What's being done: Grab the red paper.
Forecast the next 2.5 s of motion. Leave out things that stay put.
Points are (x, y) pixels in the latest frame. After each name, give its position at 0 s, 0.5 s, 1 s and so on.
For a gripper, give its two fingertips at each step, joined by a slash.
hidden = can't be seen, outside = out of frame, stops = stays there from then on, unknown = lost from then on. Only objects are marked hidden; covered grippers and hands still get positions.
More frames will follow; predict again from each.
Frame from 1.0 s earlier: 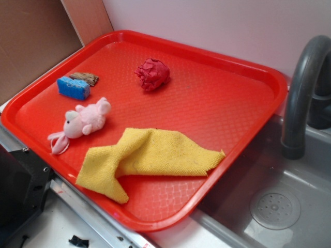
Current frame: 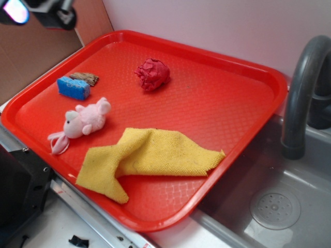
crumpled red paper: (153, 74) (153, 74) (153, 74) (150, 74) (145, 73) (142, 75)
robot's right gripper: (27, 18)/(65, 21) (89, 33)/(125, 30) (119, 55)/(152, 56) (137, 69)/(168, 72) (141, 75)/(169, 80) (142, 76)/(166, 81)

